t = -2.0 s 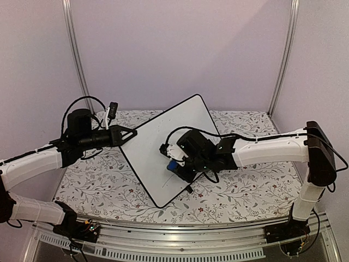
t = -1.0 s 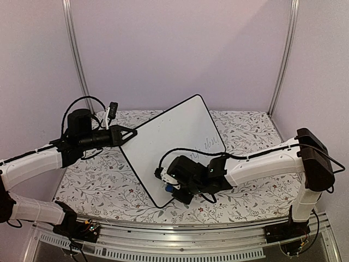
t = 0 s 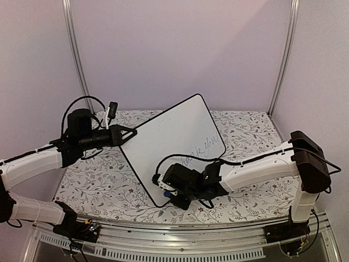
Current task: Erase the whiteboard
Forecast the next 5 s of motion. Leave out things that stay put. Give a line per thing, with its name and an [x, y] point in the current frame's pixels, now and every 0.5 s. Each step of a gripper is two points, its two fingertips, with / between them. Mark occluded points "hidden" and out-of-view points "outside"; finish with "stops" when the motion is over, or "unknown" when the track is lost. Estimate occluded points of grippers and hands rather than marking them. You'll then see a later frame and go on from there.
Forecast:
blue eraser: [170, 195] [168, 192] [158, 186] [168, 199] [161, 188] [167, 190] [169, 183] [171, 176] [172, 172] [174, 168] [181, 177]
robot's right gripper: [173, 197]/[175, 192] [171, 194]/[174, 189] [160, 187]/[162, 182] [171, 202]/[173, 197] [162, 189]/[165, 184] [171, 193]/[174, 189] [175, 191]/[177, 187] [172, 180]/[175, 176] [180, 187]/[183, 183] [175, 171]/[178, 167] [183, 182]/[186, 178]

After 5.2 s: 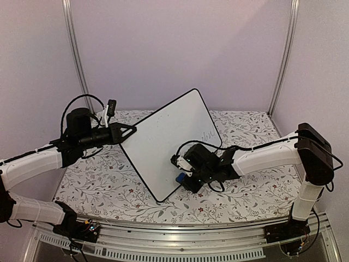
blue eraser: [183, 180] [176, 170] [173, 167] [181, 179] [180, 175] [178, 168] [182, 173] [181, 164] [181, 163] [182, 162] [185, 165]
robot's right gripper: [184, 183]/[187, 180] [177, 174]/[180, 170] [173, 169]/[177, 166] [183, 183]/[186, 180] [178, 174]/[182, 171] [178, 171]/[181, 167] [183, 177]/[186, 173] [179, 163]/[182, 160] [188, 176]/[191, 173] [181, 161]/[184, 158] [189, 174]/[192, 171]

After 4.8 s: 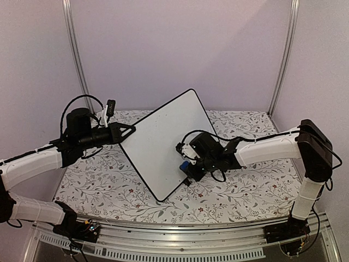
blue eraser: [187, 168] [183, 160] [187, 166] [185, 160] [187, 160] [185, 158] [183, 153] [189, 160] [184, 155] [180, 157] [174, 160]
robot's right gripper: [187, 171]/[190, 168] [183, 163]/[186, 160] [186, 168]/[190, 165] [186, 165]/[190, 162] [186, 162]/[190, 159] [190, 167]/[193, 164] [181, 153]/[184, 150] [192, 166]/[195, 163] [182, 154]/[185, 151] [185, 170]/[188, 167] [169, 160]/[172, 157]

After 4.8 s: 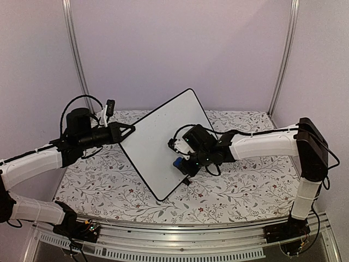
blue eraser: [181, 164] [166, 155] [171, 162] [168, 160] [170, 166] [173, 163] [179, 158] [189, 164] [190, 159] [189, 154] [191, 157]
robot's right gripper: [180, 169]/[183, 165] [167, 159]/[170, 156] [178, 173]/[181, 169] [166, 161]/[169, 158] [179, 179]/[182, 176] [168, 155]/[171, 152] [183, 165]/[186, 162] [185, 162]/[188, 159] [187, 158]/[190, 155] [194, 165]/[197, 162] [189, 156]/[192, 153]

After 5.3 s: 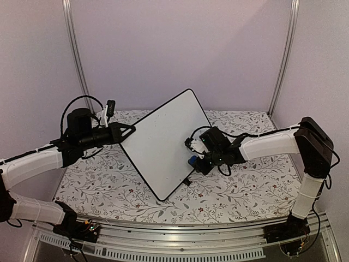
blue eraser: [195, 162] [189, 149] [191, 149] [197, 156] [191, 144] [193, 148] [195, 151] [199, 157] [196, 146] [199, 153] [194, 143]
robot's right gripper: [195, 165]/[198, 163] [189, 153]/[193, 150] [194, 157]/[197, 154] [195, 158]/[199, 156] [191, 152]/[195, 149] [196, 160]/[199, 157] [191, 150]/[194, 148] [199, 161]/[202, 158] [195, 150]/[198, 147] [199, 158]/[202, 155] [192, 143]/[195, 140]

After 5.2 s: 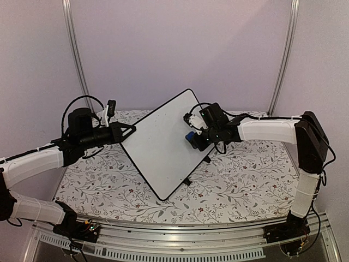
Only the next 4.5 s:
blue eraser: [192, 138] [194, 138] [196, 139] [201, 145] [201, 144] [198, 144] [202, 165] [194, 169] [184, 172] [183, 172]
robot's right gripper: [192, 142]/[195, 140] [200, 155]/[203, 152] [196, 142]/[199, 140] [203, 154]/[206, 152] [198, 144]/[201, 142] [194, 149]/[197, 146] [200, 171]/[203, 168] [185, 175]/[187, 172] stops

